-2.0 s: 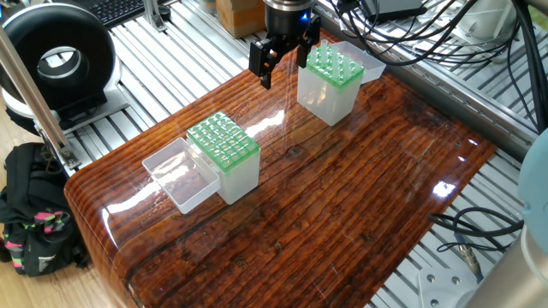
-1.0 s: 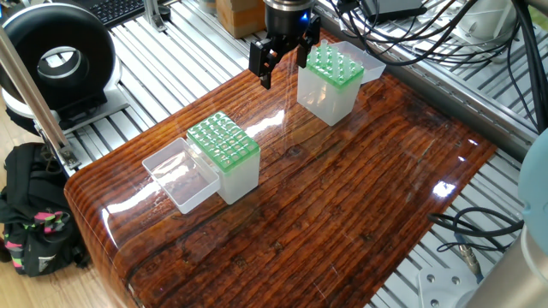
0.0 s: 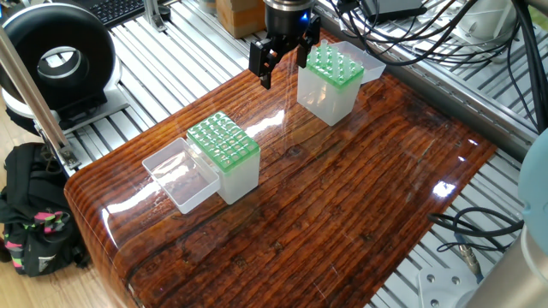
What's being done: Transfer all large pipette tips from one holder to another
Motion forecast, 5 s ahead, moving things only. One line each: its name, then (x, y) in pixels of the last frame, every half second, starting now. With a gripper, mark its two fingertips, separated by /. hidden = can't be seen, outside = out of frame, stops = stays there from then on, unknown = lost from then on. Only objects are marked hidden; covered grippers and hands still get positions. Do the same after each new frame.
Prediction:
gripper: (276, 81)/(276, 81) (271, 82)/(271, 82) (267, 81)/(267, 81) (266, 78)/(267, 77) (263, 71)/(263, 71) (264, 69)/(264, 69) (263, 73)/(264, 73) (262, 82)/(263, 82) (263, 90)/(263, 90) (268, 64)/(269, 64) (292, 50)/(293, 49)

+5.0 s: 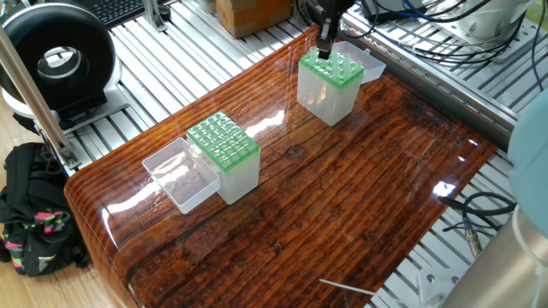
gripper: (322, 61)/(324, 55) (330, 67)/(333, 57) (328, 69)/(331, 60) (325, 69)/(328, 60) (325, 71)/(327, 62) (328, 75)/(330, 66) (329, 76)/(331, 67) (331, 77)/(333, 68) (330, 76)/(332, 67) (327, 76)/(329, 66) (323, 81)/(322, 70)

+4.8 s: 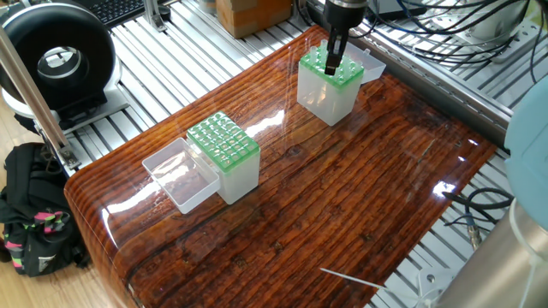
gripper: (326, 76)/(328, 66) (323, 82)/(322, 71) (331, 77)/(327, 67) (331, 76)/(324, 65) (333, 79)/(324, 69) (336, 81)/(327, 72) (338, 81)/(329, 72) (339, 81)/(330, 72) (337, 80)/(332, 75) (335, 76)/(335, 76) (336, 74)/(336, 74)

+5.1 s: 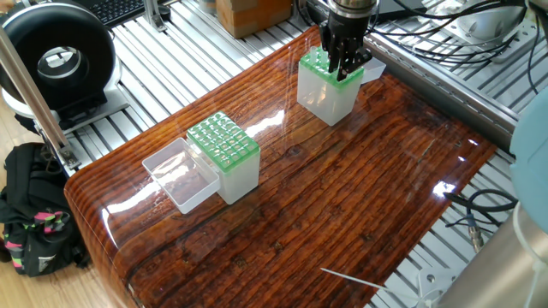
large clear pipette tip: (337, 90) (340, 83) (342, 77) (343, 73) (344, 69) (345, 63) (347, 56) (348, 49) (346, 49) stops
gripper: (336, 71)/(336, 71) (339, 66)/(339, 66) (342, 59)/(342, 59) (344, 49)/(344, 49) (346, 38)/(346, 38) (348, 30)/(348, 30) (349, 26)/(348, 26) (346, 28)/(346, 28) (331, 31)/(331, 31) (312, 40)/(312, 40) (313, 42)/(313, 42)

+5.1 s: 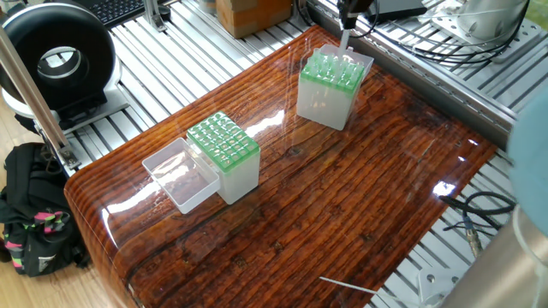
large clear pipette tip: (342, 50) (312, 57) (288, 57) (280, 60) (280, 60) (270, 56) (223, 81) (217, 91) stops
gripper: (320, 36)/(320, 36) (308, 43)/(309, 43) (316, 39)/(316, 39) (308, 34)/(308, 34) (277, 34)/(278, 33) (269, 38)/(269, 37) (268, 31)/(269, 31) (239, 42)/(240, 42) (214, 66)/(214, 65) (209, 82)/(210, 82) (203, 84)/(204, 83)

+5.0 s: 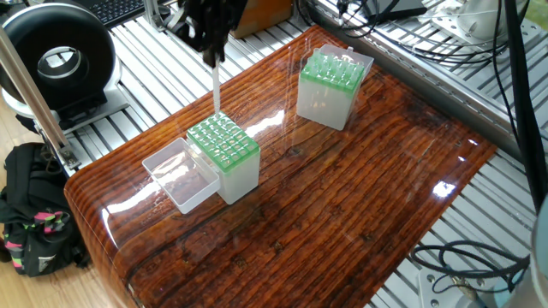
large clear pipette tip: (217, 91) (208, 116) (224, 127) (225, 129) (225, 129) (225, 129) (227, 133) (228, 138) stops
gripper: (204, 85)/(204, 85) (199, 86)/(199, 86) (203, 89)/(204, 89) (223, 102)/(224, 102) (223, 104)/(224, 104) (224, 108)/(224, 107) (226, 111)/(227, 111) stops

